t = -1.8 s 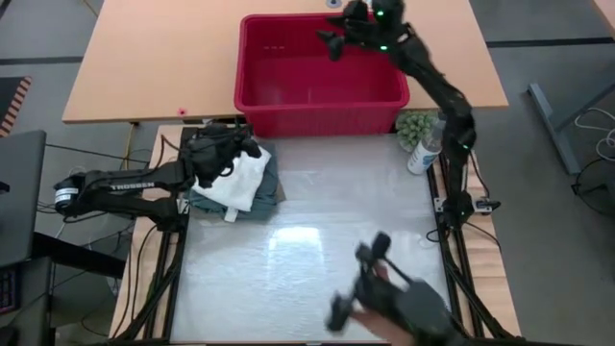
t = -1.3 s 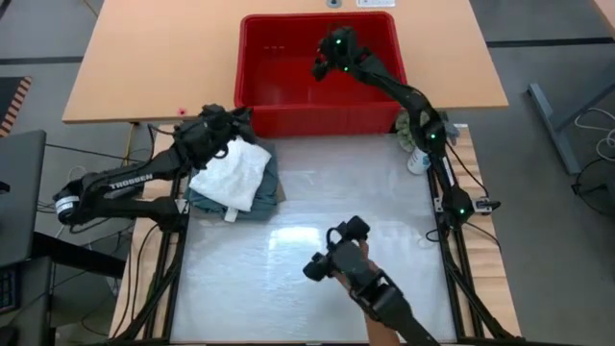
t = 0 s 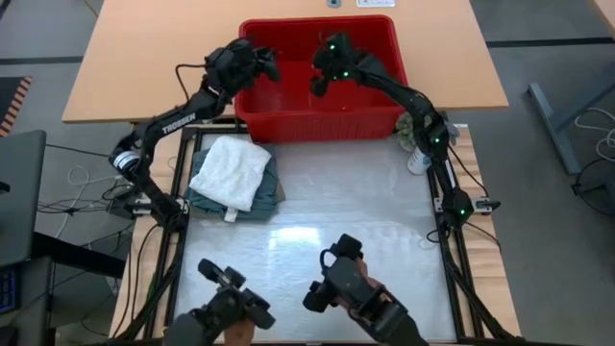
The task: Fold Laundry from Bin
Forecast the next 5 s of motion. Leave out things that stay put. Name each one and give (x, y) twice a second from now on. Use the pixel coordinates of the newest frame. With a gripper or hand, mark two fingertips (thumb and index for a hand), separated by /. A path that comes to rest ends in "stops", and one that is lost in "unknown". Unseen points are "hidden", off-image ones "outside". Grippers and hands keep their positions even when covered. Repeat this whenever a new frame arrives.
red plastic bin: (322, 80) (322, 80) (322, 80) (321, 86) (320, 90) stops
thin white cloth with tag: hidden hidden hidden hidden (317, 132) (317, 132) (317, 131) (315, 131) (310, 125) (312, 85) (293, 71)
hand on the left: (250, 312)/(232, 299) (288, 270)/(274, 253) (297, 273)/(285, 254) (295, 276)/(285, 256) (295, 282)/(285, 261) (298, 296)/(287, 276) (301, 310)/(290, 290) (297, 318)/(279, 295) (292, 313)/(271, 290) (280, 296)/(264, 280) outside
hand on the right: (337, 296)/(358, 259) (357, 301)/(381, 270) (374, 320)/(389, 292) (361, 329)/(376, 304) (354, 336)/(369, 315) (371, 337)/(390, 317) (388, 339)/(410, 319) (401, 341)/(426, 321) (402, 340)/(427, 320) (407, 332)/(428, 309) outside
robot's left gripper: (269, 48)/(275, 50) (298, 32)/(303, 35) (311, 53)/(315, 55) (312, 56)/(316, 59) (313, 66)/(316, 69) (322, 79)/(324, 84) (327, 112)/(328, 117) (322, 130)/(323, 136) (322, 129)/(322, 129) (315, 72)/(315, 72) (295, 31)/(295, 31)
robot's right gripper: (309, 80)/(317, 66) (325, 58)/(336, 45) (339, 108)/(343, 94) (333, 129)/(333, 115) (330, 135)/(329, 120) (334, 107)/(336, 90) (354, 106)/(359, 90) (356, 109)/(360, 92) (357, 108)/(361, 92) (355, 99)/(359, 82) (355, 89)/(361, 71)

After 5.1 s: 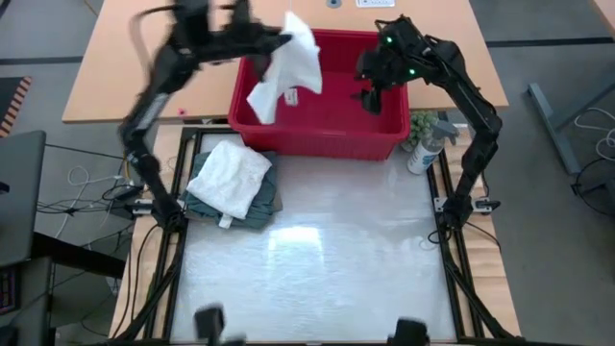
red plastic bin: (320, 93) (320, 93) (320, 93) (320, 77) stops
thin white cloth with tag: (288, 69) (266, 144) (293, 206) (290, 210) (308, 167) (318, 147) (315, 157) (316, 157) (316, 157) (326, 175) (322, 197)
robot's left gripper: (290, 32)/(290, 32) (277, 119)/(277, 119) (303, 199)/(303, 199) (304, 201)/(304, 201) (317, 148)/(317, 148) (320, 122)/(320, 122) (319, 120)/(319, 120) (322, 121)/(322, 121) (322, 121)/(322, 121) (295, 128)/(299, 134) (295, 178)/(301, 188)
robot's right gripper: (349, 97)/(354, 79) (358, 145)/(357, 126) (348, 170)/(346, 154) (345, 132)/(348, 116) (352, 149)/(353, 131) (353, 152)/(359, 131) (357, 166)/(362, 145) (348, 166)/(353, 144) (330, 168)/(330, 164) (349, 167)/(349, 167) (329, 190)/(330, 190)

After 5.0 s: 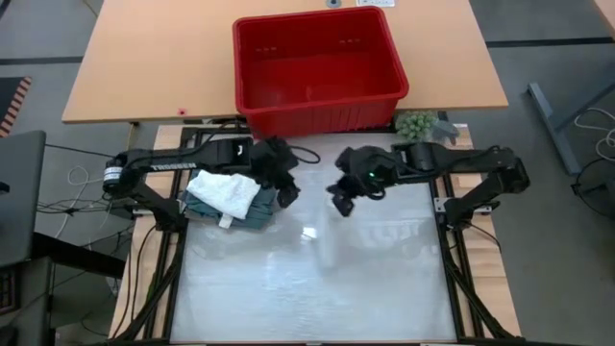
thin white cloth with tag: (322, 197) (314, 204) (311, 208) (312, 212) (305, 198) (307, 193) (303, 191) (304, 183) (306, 176) (310, 173) (315, 174)
robot's left gripper: (295, 178)/(301, 188) (261, 165)/(269, 175) (272, 190)/(278, 201) (272, 217)/(279, 227) (293, 197)/(300, 209) (301, 201)/(307, 213) (305, 220)/(306, 232) (300, 211)/(300, 221) (298, 190)/(301, 198) (292, 178)/(296, 184) (290, 170)/(294, 176)
robot's right gripper: (329, 190)/(330, 190) (332, 201)/(332, 200) (350, 223)/(351, 223) (334, 216)/(335, 216) (328, 177)/(328, 177) (319, 163)/(319, 163) (319, 159)/(319, 159) (316, 151)/(316, 152) (315, 148)/(315, 148) (316, 146)/(316, 146) (320, 144)/(319, 144)

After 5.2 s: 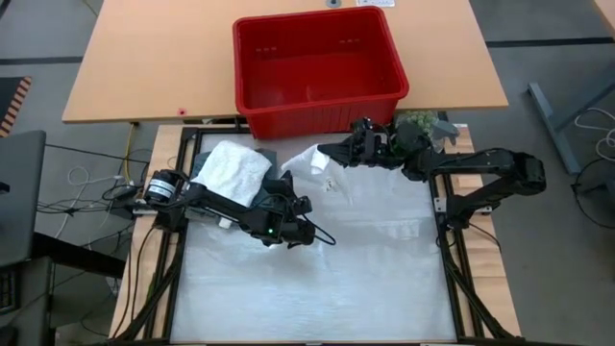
thin white cloth with tag: (316, 175) (319, 174) (295, 154) (303, 176) (326, 200) stops
robot's left gripper: (291, 171)/(293, 174) (297, 168)/(297, 168) (258, 142)/(258, 142) (257, 165)/(257, 165) (288, 213)/(288, 213) (321, 225)/(322, 231) (329, 212)/(332, 222) (327, 204)/(328, 207) (328, 203)/(328, 203) (327, 205)/(327, 205) (325, 213)/(325, 213)
robot's right gripper: (319, 148)/(319, 148) (322, 148)/(322, 148) (327, 134)/(327, 135) (325, 168)/(325, 168) (364, 216)/(364, 216) (364, 207)/(364, 207) (362, 212)/(365, 210) (361, 211)/(363, 209) stops

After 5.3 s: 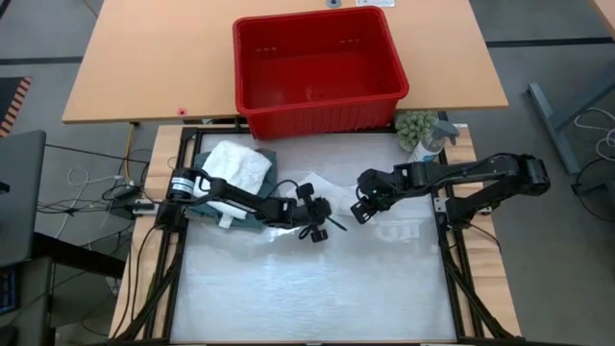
thin white cloth with tag: (325, 197) (325, 197) (326, 198) (336, 224) (334, 239) (333, 241) (333, 238) (333, 225) (333, 212) stops
robot's left gripper: (328, 209)/(328, 209) (329, 200)/(329, 200) (330, 204)/(330, 204) (323, 233)/(323, 233) (316, 248)/(316, 248) (316, 248)/(316, 248) (316, 249)/(316, 249) (315, 256)/(315, 256) (329, 245)/(329, 245) (336, 239)/(336, 239) (336, 241)/(336, 241)
robot's right gripper: (357, 210)/(358, 209) (356, 211)/(358, 209) (356, 212)/(358, 210) (359, 207)/(361, 205) (366, 223)/(367, 221) (363, 231)/(363, 231) (365, 222)/(365, 222) (365, 192)/(366, 192) (360, 181)/(361, 181) stops

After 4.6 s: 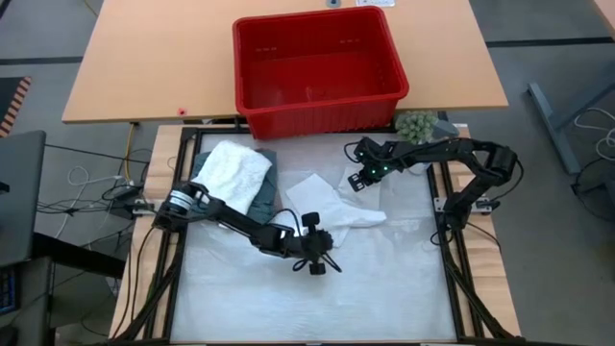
thin white cloth with tag: (332, 210) (333, 212) (332, 221) (330, 233) (328, 237) (327, 237) (327, 237) (324, 243) (322, 250) stops
robot's left gripper: (334, 240)/(334, 240) (335, 243)/(335, 243) (322, 269)/(322, 269) (305, 276)/(305, 276) (334, 266)/(334, 266) (333, 272)/(333, 272) (327, 274)/(327, 274) (318, 284)/(318, 284) (307, 286)/(307, 286) stops
robot's right gripper: (360, 181)/(360, 181) (360, 181)/(360, 181) (360, 182)/(360, 181) (360, 182)/(360, 182) (358, 187)/(358, 187) (352, 206)/(352, 206) (354, 224)/(354, 223) (355, 212)/(355, 212) (348, 199)/(348, 199) (349, 232)/(349, 232) (352, 227)/(352, 227)

